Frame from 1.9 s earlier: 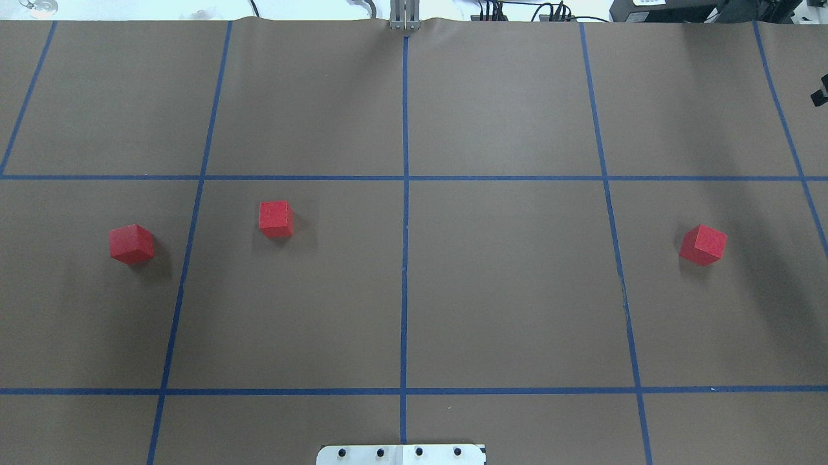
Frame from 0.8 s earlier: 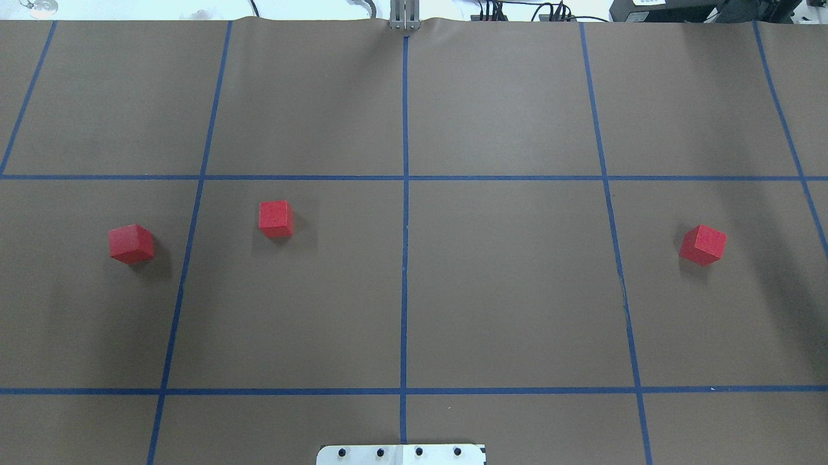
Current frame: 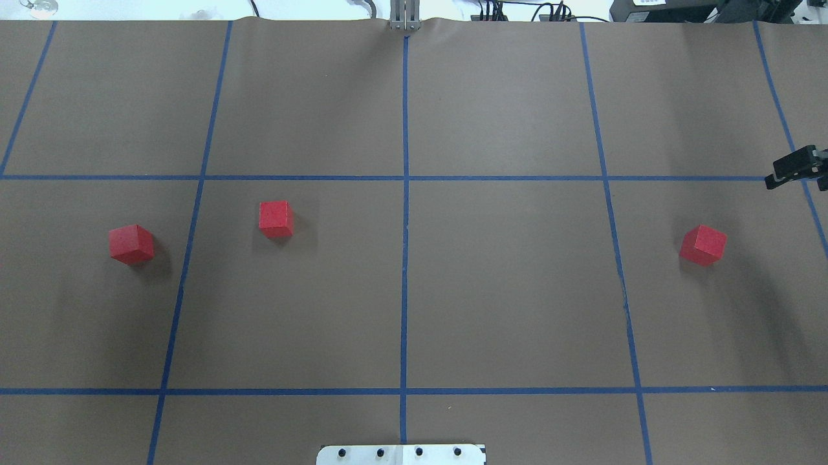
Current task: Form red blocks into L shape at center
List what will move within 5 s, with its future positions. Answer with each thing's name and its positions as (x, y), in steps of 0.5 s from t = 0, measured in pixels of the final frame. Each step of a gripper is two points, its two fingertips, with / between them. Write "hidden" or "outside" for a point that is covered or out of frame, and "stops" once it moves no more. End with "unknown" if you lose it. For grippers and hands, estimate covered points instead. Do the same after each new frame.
red block: (702, 245) (702, 245) (702, 245) (702, 245) (702, 245) (700, 243) (631, 218) (491, 237) (411, 263) (404, 281) (405, 285)
robot's right gripper: (769, 185)/(818, 186) (710, 220)/(758, 233) (689, 244)/(738, 258) (688, 247)/(737, 261) (683, 245)/(730, 258) (688, 247)/(718, 255) (617, 220)/(643, 228) (470, 237)/(498, 245) (397, 267)/(425, 273) (390, 289)/(418, 292) (392, 296)/(420, 298)

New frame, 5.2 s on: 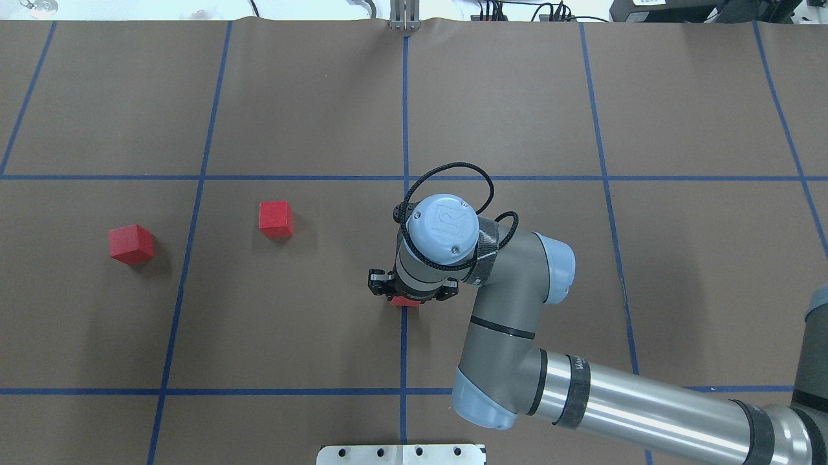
red block: (276, 220) (276, 220) (276, 220) (276, 220) (276, 220) (276, 220) (276, 220) (279, 217) (295, 207) (345, 194) (391, 192)
robot's left gripper: outside outside outside (80, 189)/(127, 174) (213, 215)/(260, 206) (248, 229)/(296, 228) (258, 223)/(305, 224) (262, 221)/(301, 222) (280, 209)/(307, 209) (334, 197)/(359, 186) (384, 199)/(403, 180)
robot's right gripper: (393, 296)/(420, 298) (393, 294)/(421, 296) (381, 287)/(430, 290) (442, 252)/(493, 259) (516, 220)/(566, 224) (539, 212)/(589, 215) (545, 215)/(595, 217) (545, 215)/(595, 217) (546, 215)/(595, 217) (550, 216)/(600, 218) (554, 217)/(604, 220)

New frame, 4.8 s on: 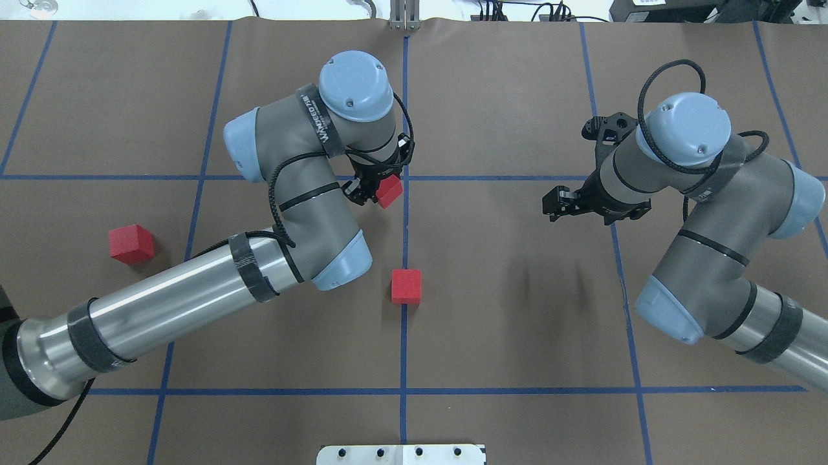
red block: (384, 190) (402, 196) (406, 208) (409, 220) (410, 232) (409, 243) (408, 254) (407, 257) stops
robot's left gripper: (371, 197)/(392, 180) (394, 205)/(409, 184) (396, 208)/(411, 187) (399, 216)/(422, 201) (391, 234)/(419, 230) (396, 257)/(423, 256) stops

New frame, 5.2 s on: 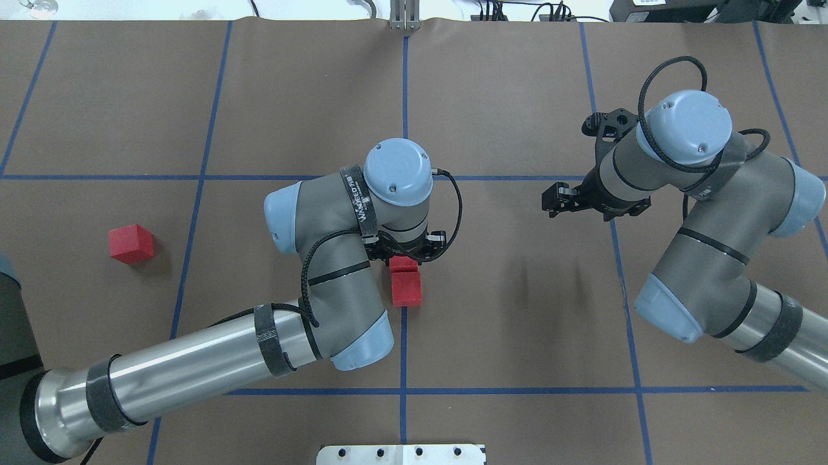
red block: (132, 244) (132, 244) (132, 244) (132, 244) (132, 244) (132, 244) (132, 244) (132, 244) (131, 245) (157, 247) (213, 249)
robot's left gripper: (390, 261)/(417, 260) (389, 262)/(416, 262) (382, 253)/(431, 251) (316, 228)/(369, 225) (149, 222)/(203, 223) (62, 233)/(115, 227) (88, 225)/(138, 212) (107, 232)/(155, 219) (109, 244)/(157, 231) (120, 248)/(148, 239) (171, 239)/(199, 225)

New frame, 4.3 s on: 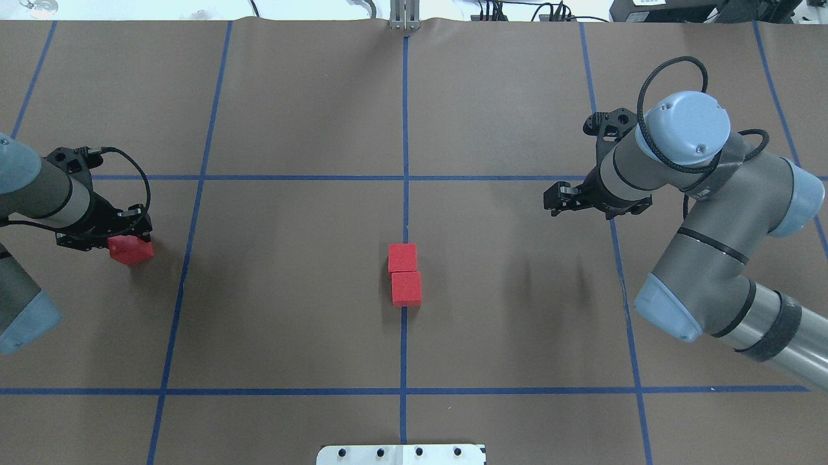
red block: (131, 247) (187, 248) (242, 250) (299, 254) (344, 254) (363, 255) (370, 259) stops
robot's left gripper: (114, 247)/(149, 237) (135, 246)/(164, 236) (217, 245)/(241, 226) (290, 268)/(302, 242) (336, 268)/(342, 242) (356, 268)/(360, 243) (364, 274)/(369, 248) stops

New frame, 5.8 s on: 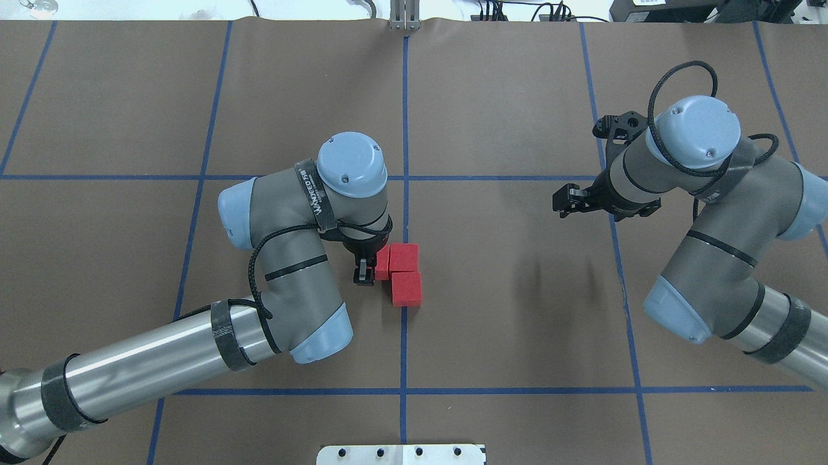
robot's left gripper: (369, 277)/(372, 251) (369, 276)/(372, 251) (369, 277)/(371, 251) (369, 277)/(371, 251) (370, 278)/(373, 248) (371, 278)/(375, 234) (293, 301)/(308, 252) (176, 282)/(215, 241) (55, 187)/(109, 162) outside outside
robot's right gripper: (564, 213)/(613, 216) (564, 213)/(613, 216) (564, 214)/(614, 217) (564, 214)/(614, 217) (564, 214)/(614, 217) (565, 214)/(615, 217) (569, 209)/(619, 213) (602, 179)/(653, 182) (689, 158)/(740, 159) (779, 153)/outside outside

